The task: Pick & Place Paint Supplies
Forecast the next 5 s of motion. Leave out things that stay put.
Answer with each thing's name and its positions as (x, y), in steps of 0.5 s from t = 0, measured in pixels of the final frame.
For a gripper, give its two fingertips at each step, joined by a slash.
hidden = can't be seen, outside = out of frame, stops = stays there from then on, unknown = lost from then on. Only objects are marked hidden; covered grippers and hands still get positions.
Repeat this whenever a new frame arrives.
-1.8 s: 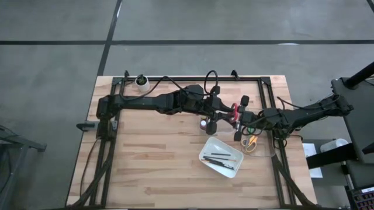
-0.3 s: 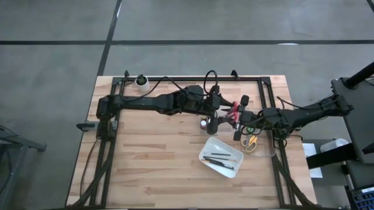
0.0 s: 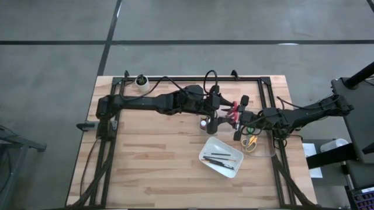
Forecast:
red-handled scissors: (234, 114) (231, 113) (233, 106) (240, 104) (250, 110) (256, 117) (254, 121) (249, 125) (246, 127) stops
robot's left gripper: (234, 104)/(234, 119) (223, 101)/(224, 115) (211, 92)/(215, 105) (204, 81)/(211, 94) (196, 73)/(205, 84) stops
robot's right gripper: (220, 117)/(221, 111) (220, 116)/(222, 110) (223, 109)/(226, 103) (234, 106)/(237, 102) (246, 117)/(250, 114) (257, 125)/(262, 123) (256, 130)/(261, 128) (255, 132)/(259, 130) (254, 132)/(259, 130) (248, 129)/(252, 126) (241, 123)/(244, 119)

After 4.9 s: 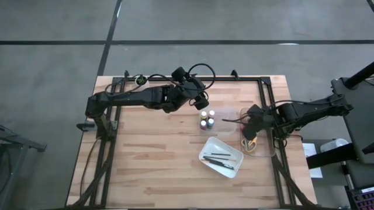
robot's left gripper: (196, 73)/(205, 84) (181, 79)/(189, 90) (169, 88)/(179, 98) (154, 101)/(160, 110) (148, 104)/(154, 111) (146, 106)/(153, 112) (145, 111)/(152, 118) (144, 109)/(151, 115) (145, 107)/(151, 116) (145, 108)/(150, 117) (141, 105)/(146, 114)
robot's right gripper: (245, 125)/(249, 122) (228, 115)/(229, 109) (237, 124)/(236, 118) (250, 122)/(249, 116) (252, 121)/(251, 115) (242, 134)/(240, 128) (240, 129)/(239, 124) (239, 120)/(239, 115) (240, 122)/(240, 117) stops

